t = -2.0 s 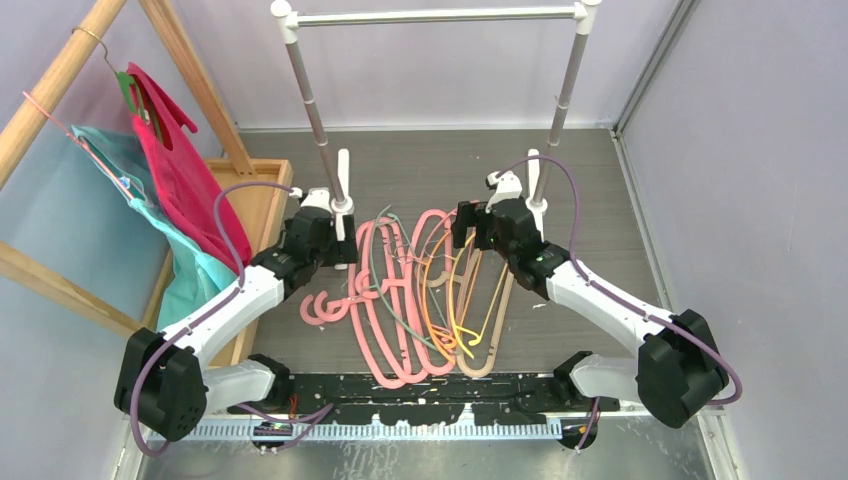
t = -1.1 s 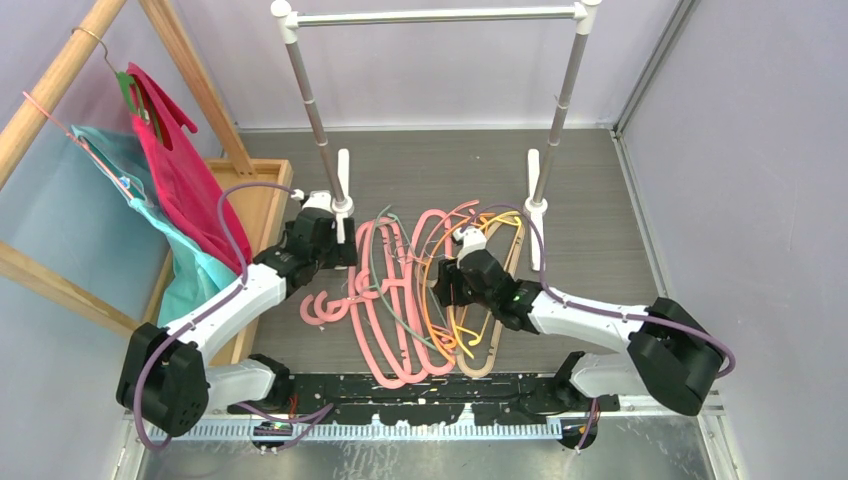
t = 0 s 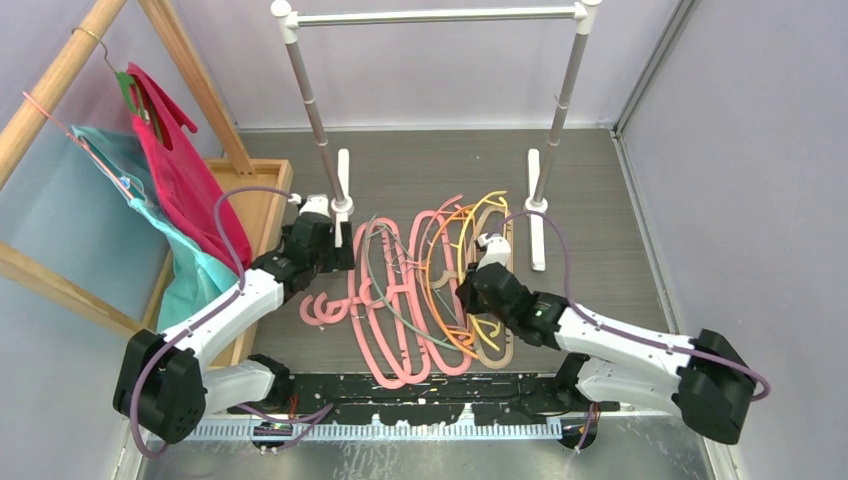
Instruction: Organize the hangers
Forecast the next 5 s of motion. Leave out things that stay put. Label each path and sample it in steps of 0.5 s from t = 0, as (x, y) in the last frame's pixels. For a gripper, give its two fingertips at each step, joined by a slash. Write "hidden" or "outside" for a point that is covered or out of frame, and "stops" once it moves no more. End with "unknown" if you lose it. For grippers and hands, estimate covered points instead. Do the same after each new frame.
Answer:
yellow hanger: (482, 269) (447, 163) (454, 88) (467, 77) (470, 86) (481, 87) (489, 81) (477, 93) (483, 86) (482, 97) (488, 96)
orange hanger: (448, 280) (450, 280) (450, 280) (450, 280) (450, 280) (450, 280) (450, 280) (450, 279) (444, 273) (416, 256) (363, 202)
robot's right gripper: (459, 290)/(461, 290) (422, 204)/(425, 203) (422, 119)/(424, 119) (441, 96)/(443, 96) (465, 98)/(480, 108) (491, 160)/(521, 170) (431, 327)/(459, 313) (444, 322)/(447, 320) (437, 311)/(439, 310) (408, 295)/(410, 294) (352, 271)/(354, 270)

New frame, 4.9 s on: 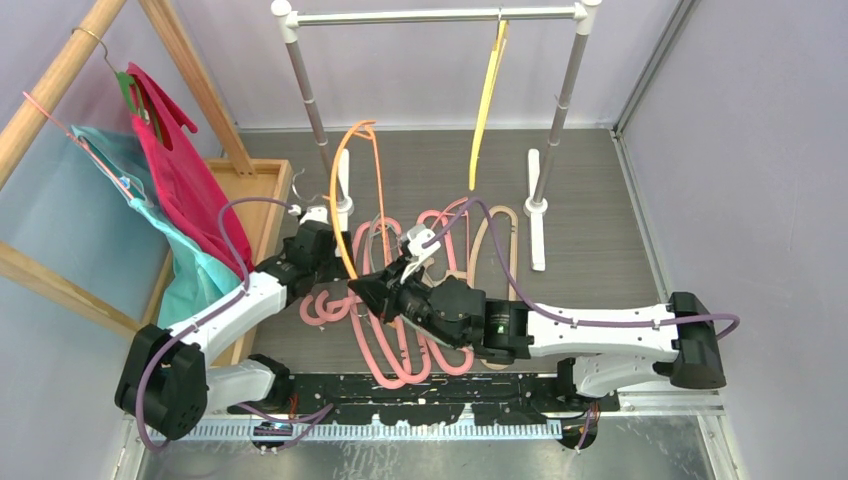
yellow hanger: (488, 95) (490, 97) (491, 91) (499, 97) (502, 103) (502, 90) (503, 89) (504, 93) (494, 95) stops
orange hanger: (358, 215) (408, 101) (391, 93) (413, 78) (427, 83) (410, 100) (416, 96) stops
robot's right gripper: (352, 278)/(355, 276) (373, 164)/(376, 163) (362, 151)/(365, 151) (382, 128)/(385, 127) (398, 133)/(415, 135) (407, 168)/(435, 164) (405, 321)/(425, 304) (426, 324)/(445, 310) (434, 322)/(442, 316) (436, 319)/(441, 316) (416, 302)/(420, 299)

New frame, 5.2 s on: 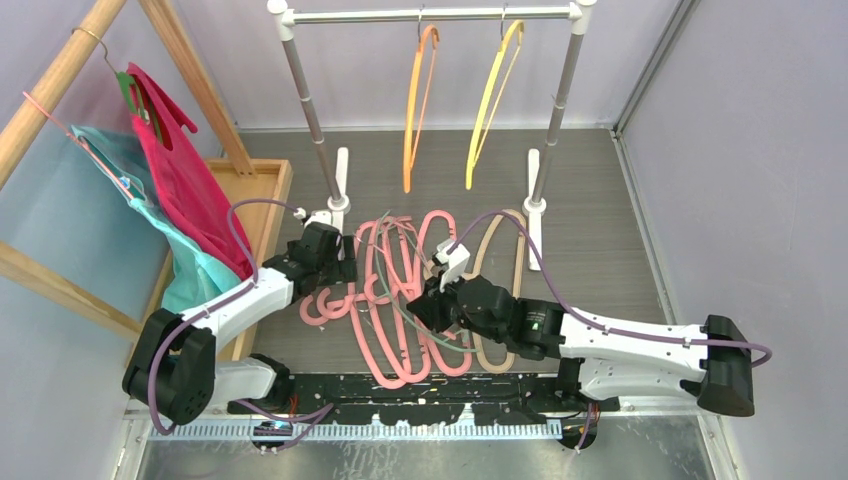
thin pink hanger with metal hook: (419, 278) (415, 271) (415, 271) (416, 271) (417, 268) (422, 269) (420, 253) (418, 257) (416, 270) (417, 263) (419, 263)
robot's right gripper: (408, 305)/(412, 302) (401, 269)/(406, 266) (398, 271)/(403, 268) (414, 314)/(417, 311) (412, 320)/(417, 317) (413, 319)/(416, 317) (411, 305)/(414, 303) (410, 317)/(413, 315) (405, 324)/(415, 316) (411, 319)/(412, 319) (416, 312)/(417, 312)

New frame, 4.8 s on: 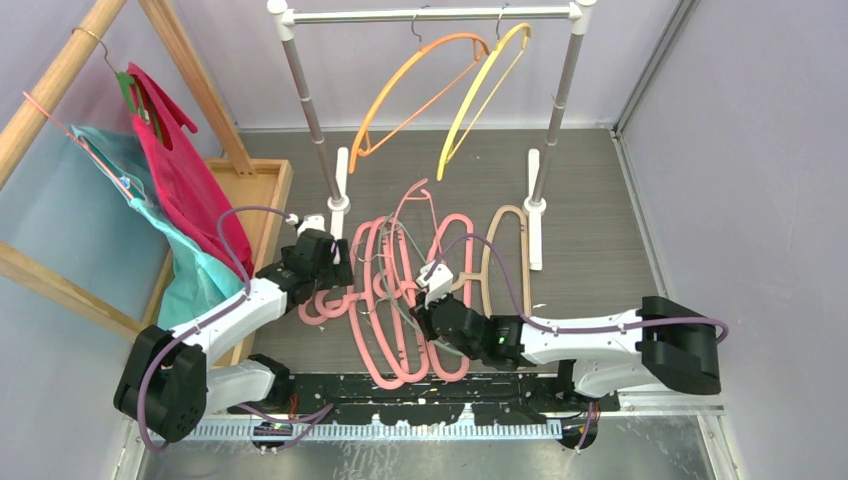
yellow hanger: (482, 90) (484, 91) (483, 92) (485, 95) (499, 89) (493, 95) (498, 95) (503, 98) (508, 95) (517, 91) (509, 101)
thin pink hanger with metal hook: (417, 257) (437, 252) (474, 223) (505, 212) (474, 239) (449, 235) (445, 209) (455, 178) (458, 144) (462, 114) (450, 107)
robot's right gripper: (413, 308)/(414, 308) (423, 306)/(424, 305) (470, 276)/(471, 275) (491, 267)/(492, 266) (474, 290)/(475, 289) (456, 294)/(457, 294) (458, 266)/(459, 265) (447, 239)/(447, 238) (439, 209)/(440, 209) (436, 167)/(437, 167) (428, 164)/(428, 163)

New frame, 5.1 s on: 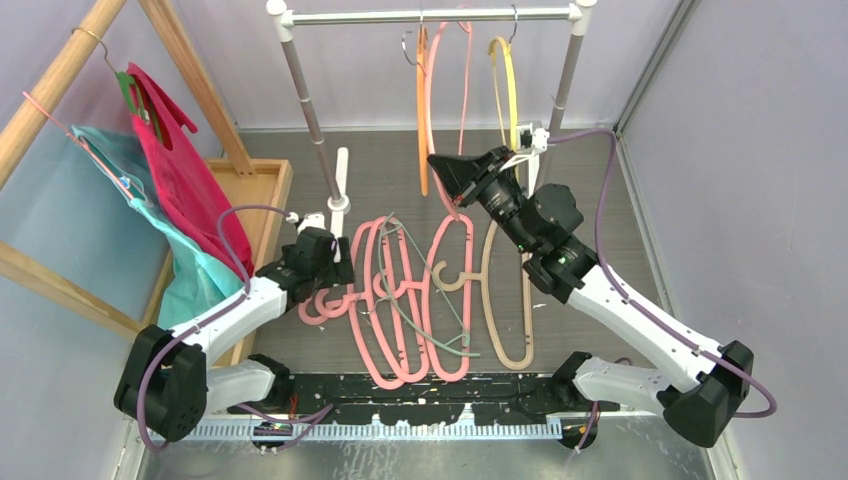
yellow hanger: (506, 103) (498, 90) (496, 91) (495, 93) (499, 95) (507, 93) stops
orange hanger: (423, 102) (431, 97) (432, 97) (431, 98) (431, 98) (432, 97) (436, 95) (442, 93) stops
thin pink hanger with metal hook: (447, 105) (456, 88) (463, 87) (472, 93) (471, 96) (468, 97) (465, 94) (470, 90) stops
green hanger: (420, 292) (420, 292) (420, 292) (420, 292) (420, 292) (420, 292) (420, 292) (420, 292) (417, 290) (416, 283) (427, 262)
robot's right gripper: (432, 154)/(433, 154) (443, 133)/(443, 133) (452, 123)/(452, 123) (462, 122)/(463, 122) (466, 132)/(483, 135) (476, 169)/(499, 159) (382, 296)/(402, 267) (408, 332)/(424, 312) (407, 331)/(419, 316) (416, 320)/(418, 319) (425, 298)/(426, 297)

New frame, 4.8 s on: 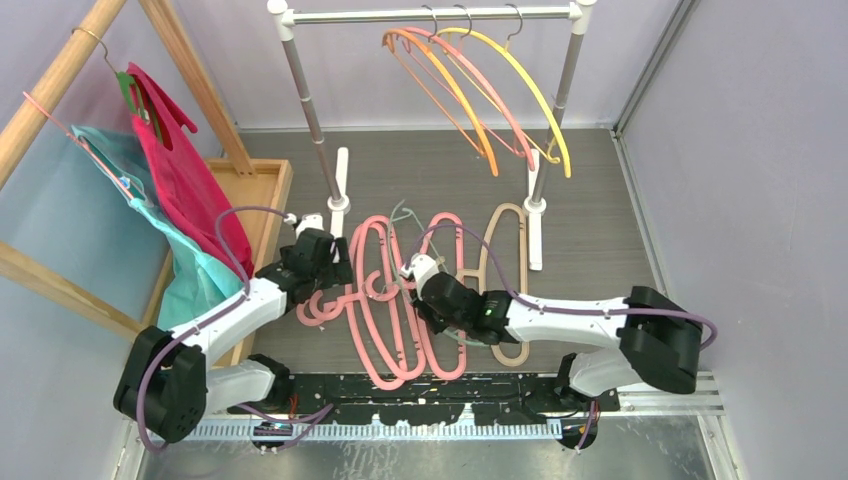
yellow hanger: (511, 91) (515, 89) (511, 91) (512, 90) (512, 91) (509, 91) (514, 91) (550, 98) (556, 96) (546, 91) (546, 90)
orange hanger: (445, 91) (437, 94) (440, 94) (436, 95) (433, 95) (438, 94) (446, 90) (485, 98) (492, 96) (483, 89) (497, 93)
thin pink hanger with metal hook: (473, 90) (474, 93) (470, 92) (470, 93) (468, 93) (470, 93) (475, 93) (510, 99) (516, 97) (509, 89) (518, 89)
green hanger: (428, 280) (425, 222) (366, 189) (347, 130) (348, 87) (359, 75) (370, 69) (411, 74) (418, 80) (417, 97) (421, 101)
robot's right gripper: (422, 311)/(423, 311) (416, 253)/(417, 252) (363, 229)/(364, 228) (339, 165)/(340, 165) (337, 126)/(337, 126) (345, 101)/(346, 101) (363, 89)/(363, 89) (404, 90)/(405, 90) (412, 91)/(415, 93) (409, 93)/(419, 102) (414, 119)/(446, 126)

